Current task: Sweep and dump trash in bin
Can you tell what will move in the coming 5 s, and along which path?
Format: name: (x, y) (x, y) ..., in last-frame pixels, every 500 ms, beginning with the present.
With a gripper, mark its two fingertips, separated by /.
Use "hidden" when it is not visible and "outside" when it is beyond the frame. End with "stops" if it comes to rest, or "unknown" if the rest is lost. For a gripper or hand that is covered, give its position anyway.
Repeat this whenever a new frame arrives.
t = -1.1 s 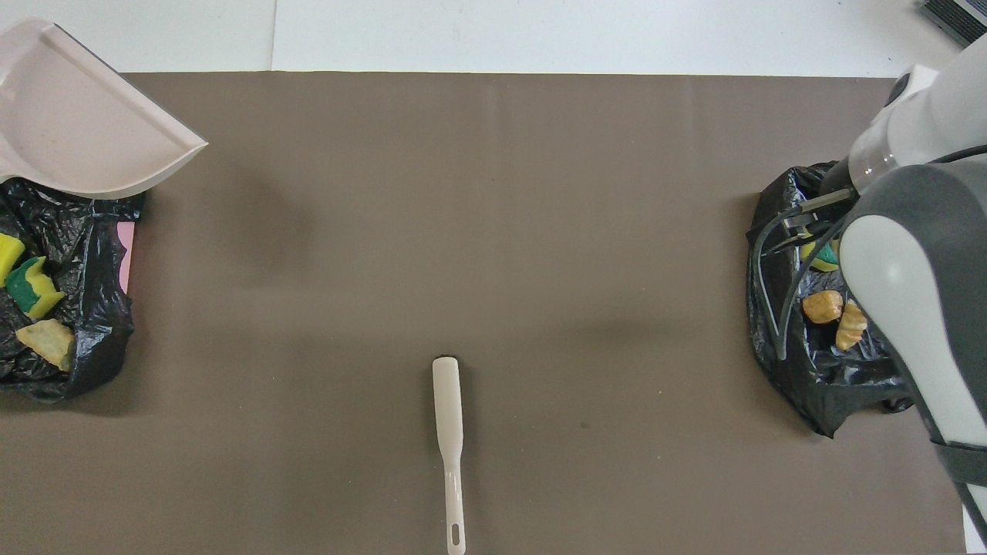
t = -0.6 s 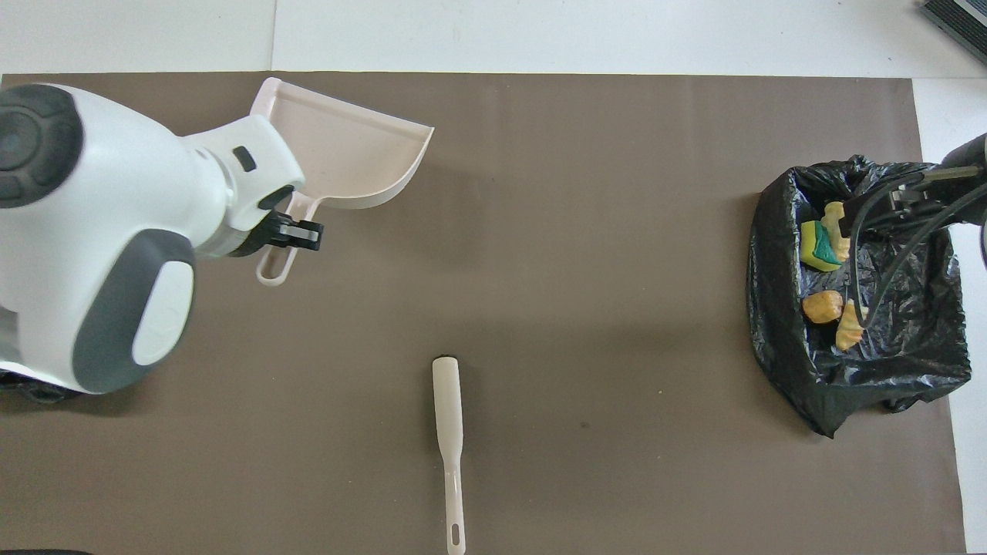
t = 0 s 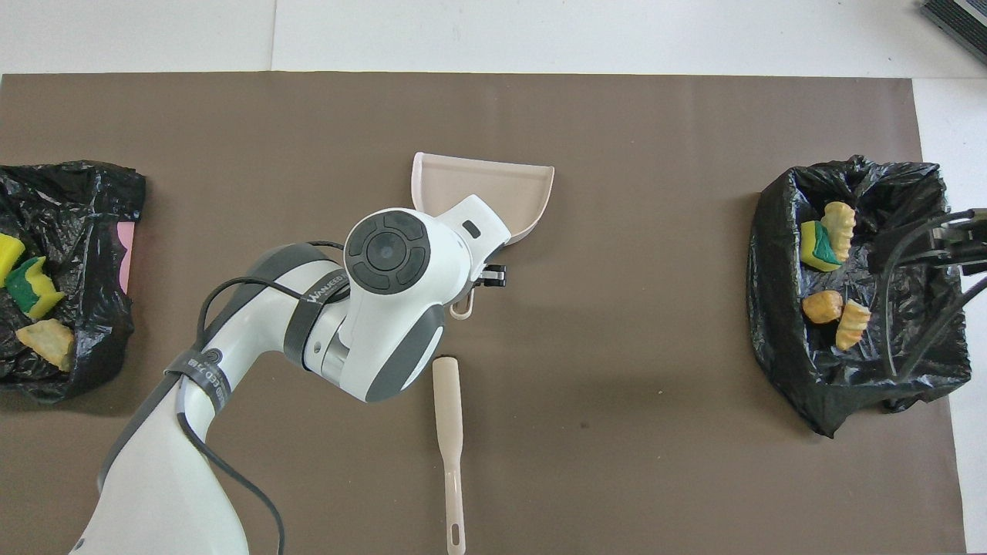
robot's left gripper: (477, 278)/(457, 276) (492, 282)/(447, 283) (422, 260)/(364, 269) (287, 259)/(223, 263) (171, 266)/(100, 264) (91, 267)/(2, 259) (76, 283)/outside (98, 291)/(9, 282) (79, 277)/outside (92, 262)/(1, 264) (85, 257)/outside
robot's right gripper: (961, 270)/(874, 269) (962, 291)/(878, 286) (960, 291)/(876, 285) (962, 283)/(877, 278) (960, 278)/(876, 273) (962, 267)/(878, 261) (977, 268)/(893, 260) (971, 267)/(887, 260) (978, 268)/(894, 260) (976, 265)/(892, 257) (985, 257)/(901, 249)

